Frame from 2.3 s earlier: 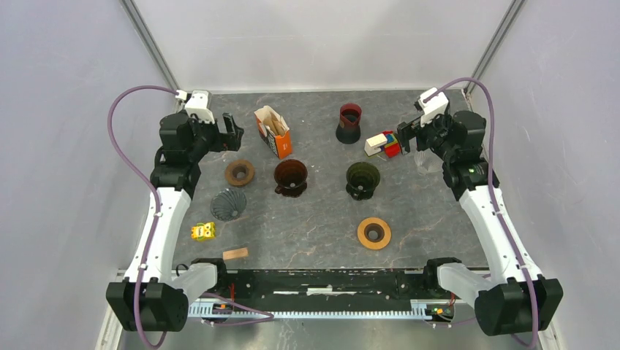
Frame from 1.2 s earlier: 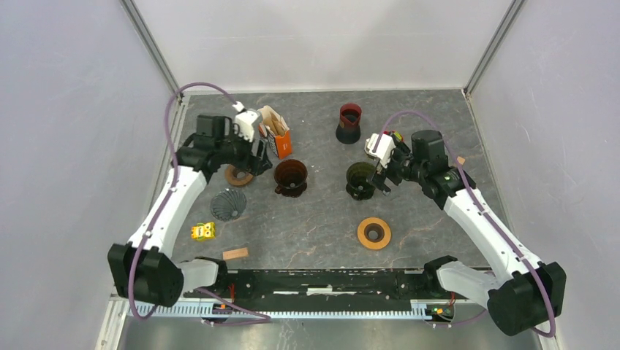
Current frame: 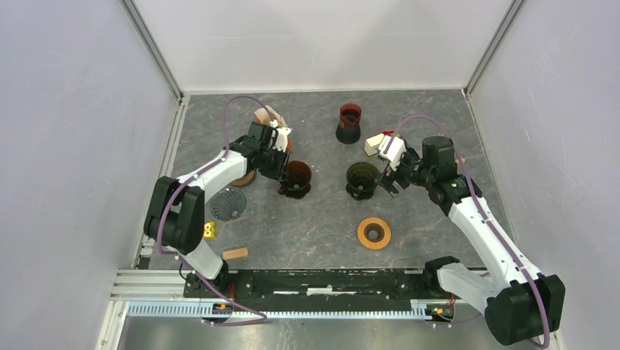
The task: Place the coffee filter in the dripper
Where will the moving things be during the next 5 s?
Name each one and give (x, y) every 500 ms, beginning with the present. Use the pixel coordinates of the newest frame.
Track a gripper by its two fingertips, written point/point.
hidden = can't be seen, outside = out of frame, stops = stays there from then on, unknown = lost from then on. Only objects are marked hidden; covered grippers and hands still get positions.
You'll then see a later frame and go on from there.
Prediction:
brown cup with handle: (294, 180) (304, 195) (308, 206) stops
light orange wooden ring: (374, 233) (374, 233) (374, 233) (374, 233) (374, 233) (375, 231) (349, 209) (322, 205) (310, 205) stops
robot's left gripper: (281, 175)/(287, 177) (296, 185)/(297, 186) (301, 198)/(301, 198) (297, 196)/(306, 201) (292, 186)/(308, 196) (287, 177)/(303, 187) (272, 152)/(291, 158) (248, 139)/(268, 139) stops
robot's right gripper: (376, 181)/(388, 158) (377, 185)/(389, 162) (381, 209)/(388, 185) (377, 229)/(380, 206) (376, 233)/(379, 211) (376, 224)/(377, 216) (350, 201)/(350, 194) (307, 192)/(307, 185) (308, 194)/(307, 187) (308, 198)/(307, 184) (306, 197)/(306, 181)

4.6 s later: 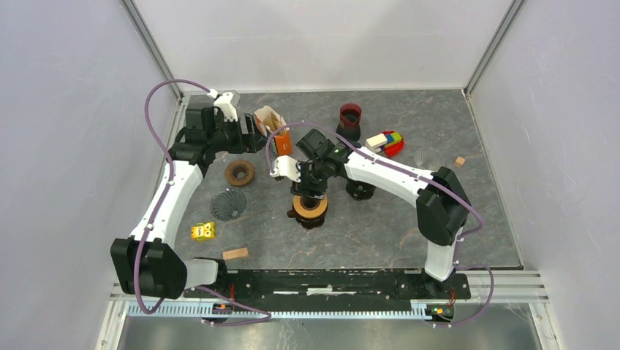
clear glass cone dripper: (428, 161) (428, 161) (428, 161) (428, 161) (428, 161) (428, 161) (428, 161) (428, 161) (427, 155) (368, 175) (318, 192)
robot's left gripper: (248, 140)/(268, 140) (248, 140)/(268, 141) (248, 140)/(268, 141) (249, 140)/(269, 141) (247, 139)/(269, 141) (247, 141)/(269, 144) (248, 143)/(269, 147) (248, 144)/(269, 148) (248, 144)/(269, 148) (265, 145)/(282, 155) (261, 146)/(279, 157)
robot's right gripper: (308, 199)/(307, 184) (308, 198)/(307, 182) (308, 208)/(307, 184) (309, 206)/(308, 181) (316, 195)/(316, 169) (392, 146)/(407, 130) (439, 155)/(454, 150) (436, 159)/(442, 157) (436, 149)/(436, 149) (354, 143)/(354, 143) (314, 179)/(314, 179)

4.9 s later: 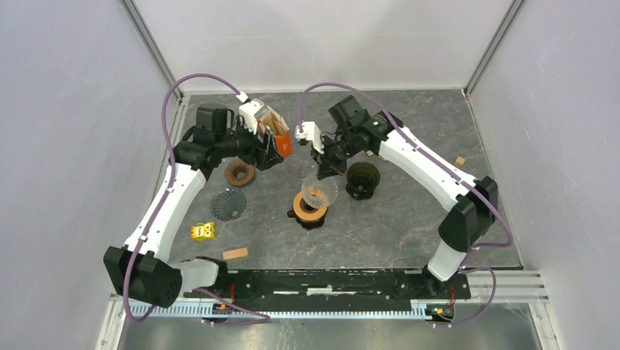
clear glass cone dripper: (320, 190) (315, 195) (313, 198) stops
robot's left gripper: (265, 147)/(282, 158) (257, 150)/(277, 159) (264, 157)/(281, 166) (280, 174)/(290, 179) (286, 190)/(296, 192) (293, 192)/(300, 192) (296, 191)/(301, 191) (297, 181)/(303, 180) (295, 179)/(303, 180) (292, 174)/(303, 180) (298, 178)/(307, 184)
robot's right gripper: (318, 176)/(318, 176) (312, 183)/(312, 183) (312, 187)/(312, 187) (310, 187)/(310, 187) (309, 186)/(309, 186) (309, 185)/(309, 185) (308, 184)/(309, 178) (317, 179)/(317, 163) (321, 187)/(321, 169) (326, 193)/(324, 173) (331, 220)/(322, 200)

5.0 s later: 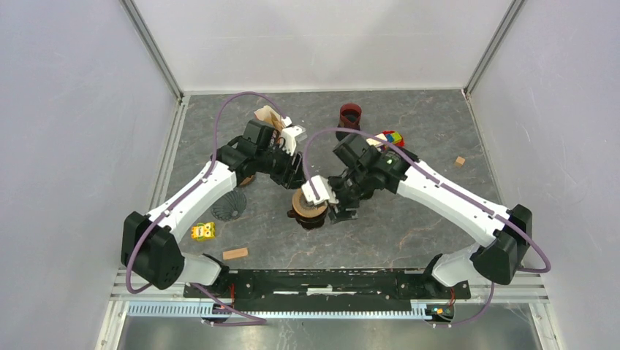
robot's right gripper: (331, 221)/(321, 201) (324, 224)/(316, 207) (320, 217)/(315, 207) (317, 216)/(316, 213) (317, 216)/(316, 214) (316, 217)/(316, 215) (318, 219)/(315, 212) (318, 215)/(317, 211) stops

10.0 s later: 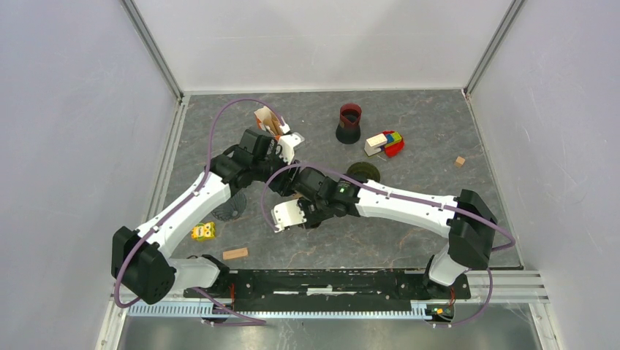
robot's left gripper: (292, 181)/(301, 189) (291, 179)/(300, 188) (287, 175)/(298, 184) (289, 174)/(300, 184) (291, 180)/(301, 189) (299, 183)/(301, 185) (303, 185)/(303, 185) stops
robot's right gripper: (315, 212)/(313, 207) (318, 216)/(313, 202) (317, 217)/(310, 198) (317, 213)/(310, 192) (319, 218)/(311, 199) (318, 216)/(314, 206) stops

